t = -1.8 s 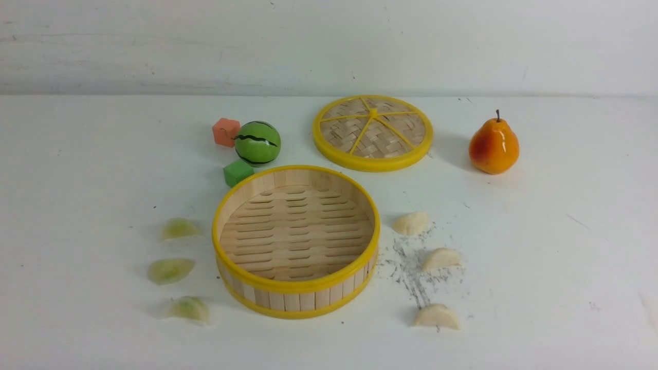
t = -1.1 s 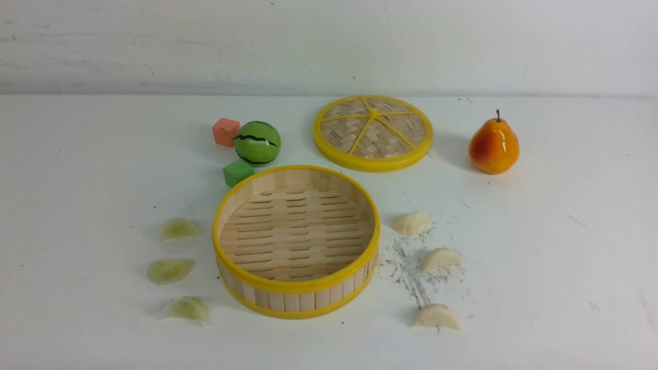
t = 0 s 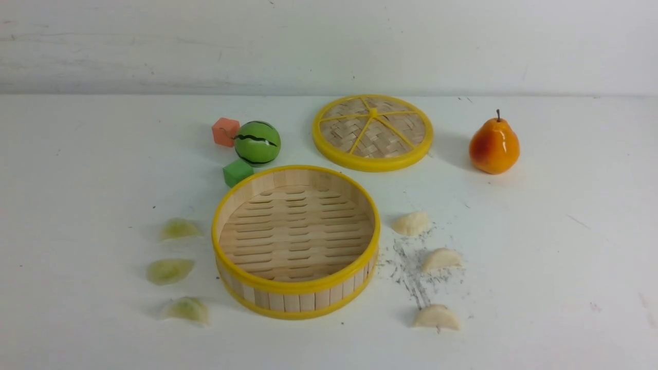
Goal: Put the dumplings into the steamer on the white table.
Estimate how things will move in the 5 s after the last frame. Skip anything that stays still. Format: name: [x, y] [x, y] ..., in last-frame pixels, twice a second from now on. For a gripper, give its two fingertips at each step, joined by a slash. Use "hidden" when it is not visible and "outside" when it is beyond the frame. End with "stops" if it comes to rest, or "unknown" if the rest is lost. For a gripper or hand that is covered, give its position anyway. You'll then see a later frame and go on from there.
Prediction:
green dumpling: [187, 309] [187, 309] [187, 309] [187, 309] [187, 310] [188, 314] [196, 307] [237, 260] [279, 213] stops
robot's left gripper: outside outside [153, 307]/[159, 305] [182, 301]/[198, 296] [169, 314]/[212, 296] [173, 301]/[209, 294] [189, 309]/[201, 305] [183, 246]/[195, 242] [278, 204]/[288, 202] [278, 212]/[300, 209] [170, 147]/[199, 147]
robot's right gripper: outside outside outside [623, 344]/[624, 344] [619, 343]/[621, 343] [616, 343]/[620, 343] [615, 345]/[619, 344] [613, 349]/[619, 349] [611, 352]/[617, 352] stops

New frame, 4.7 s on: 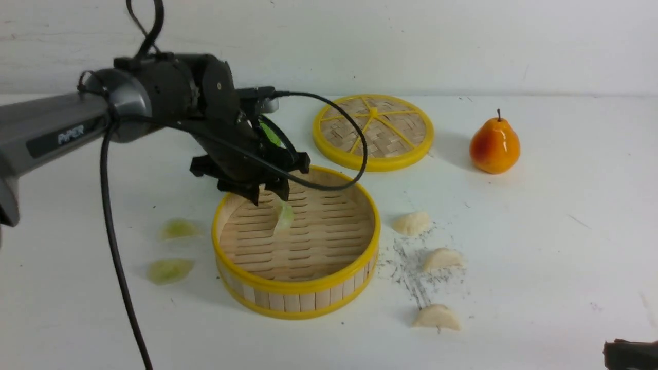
green dumpling: [171, 270] [171, 270] [171, 270] [170, 269] [164, 271] [160, 272] [156, 273] [161, 215] [304, 201] [318, 215] [320, 214]
robot's left gripper: [265, 193]/[292, 192] [136, 203]/[162, 203] [154, 242]/[185, 248] [161, 265]/[183, 271] [158, 269]/[182, 271] [159, 251]/[159, 251] [148, 258]/[172, 260] [146, 232]/[167, 232] [299, 193]/[318, 189] [318, 214]/[335, 210] [297, 145]/[328, 144]

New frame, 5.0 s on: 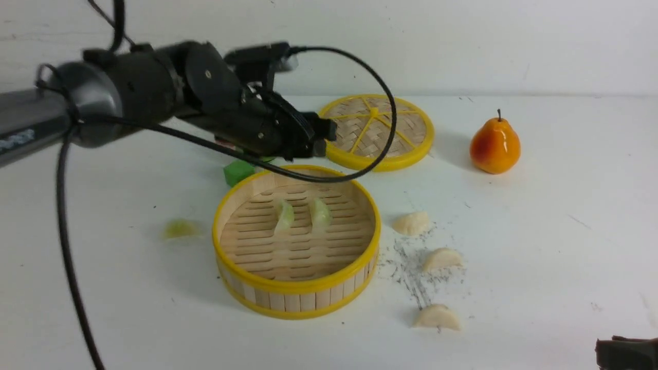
green dumpling: [181, 229] [181, 229] [179, 229] [182, 230] [192, 211] [202, 191] [244, 196] [255, 213] stops
robot's left gripper: [297, 145]/[328, 144] [147, 161]/[176, 172] [168, 217]/[187, 227] [179, 224]/[193, 230] [181, 219]/[182, 220] [179, 175]/[179, 175] [251, 185]/[251, 185] [245, 208]/[252, 206] [221, 142]/[242, 138] [127, 112]/[127, 112] [57, 339]/[57, 339]
robot's right gripper: [601, 352]/[615, 350] [600, 354]/[614, 353] [598, 356]/[613, 355] [598, 355]/[614, 354] [599, 352]/[615, 351] [599, 351]/[615, 349] [599, 349]/[616, 347] [599, 349]/[616, 347] outside [462, 333]/[478, 320] [430, 313]/[440, 290]

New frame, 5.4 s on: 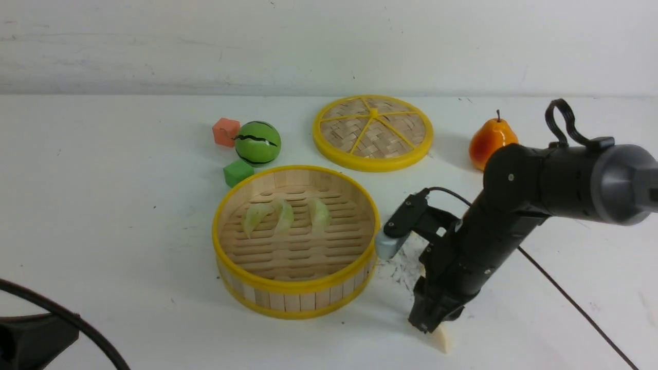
white dumpling: [438, 334] [331, 274] [266, 249] [266, 265] stops
white dumpling: hidden hidden [443, 260] [443, 260] [444, 261] [445, 263] [440, 226] [324, 253] [300, 258] stops
robot's left gripper: [69, 324]/[70, 324] [4, 342]/[4, 342] [3, 328]/[3, 328] [3, 327]/[3, 327] [1, 325]/[2, 326] stops
robot's right gripper: [415, 325]/[421, 315] [371, 230]/[380, 223] [255, 248]/[267, 244] [275, 196]/[310, 183] [447, 240]/[460, 219] [430, 271]/[433, 256] [419, 207]/[426, 202] [283, 238]/[292, 233] [286, 207]/[317, 196] [414, 194]/[447, 197] [400, 216]/[426, 220]

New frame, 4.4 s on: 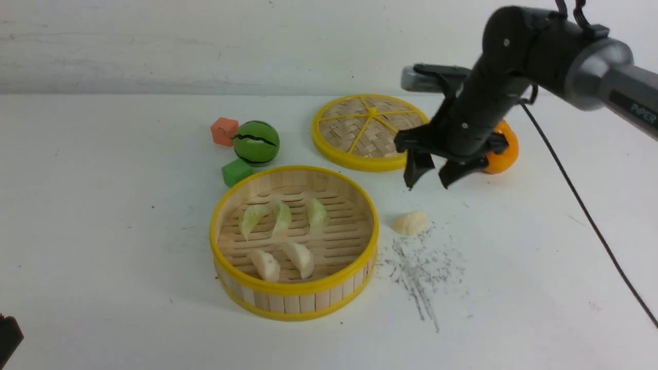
white dumpling: [411, 223] [410, 222] [408, 220] [410, 219] [412, 221] [414, 223] [412, 209] [407, 174] [326, 252] stops
robot's right gripper: [407, 181]/[440, 181] [403, 212]/[432, 217] [402, 218]/[420, 221] [399, 222]/[425, 228] [402, 227]/[426, 227] [430, 222]/[430, 222] [400, 225]/[421, 217] [396, 176]/[412, 171] [317, 254]/[333, 247] [347, 182]/[370, 170] [570, 88]/[570, 88]

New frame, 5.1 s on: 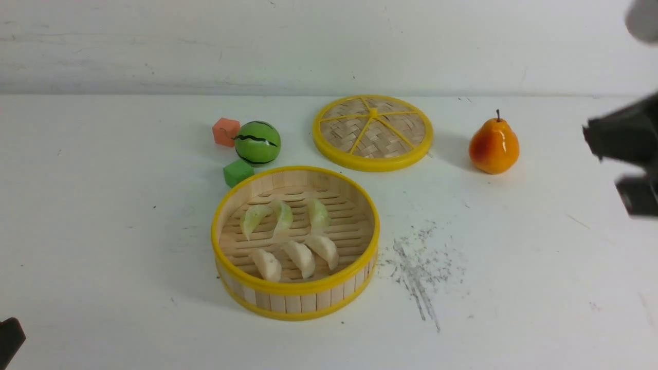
robot's left gripper: outside/[9, 330] outside/[10, 330] outside/[12, 331] outside/[13, 332] outside/[15, 333] outside/[16, 334] outside outside stops
robot's right gripper: [591, 129]/[591, 129] [610, 337]/[610, 337] outside outside outside stops

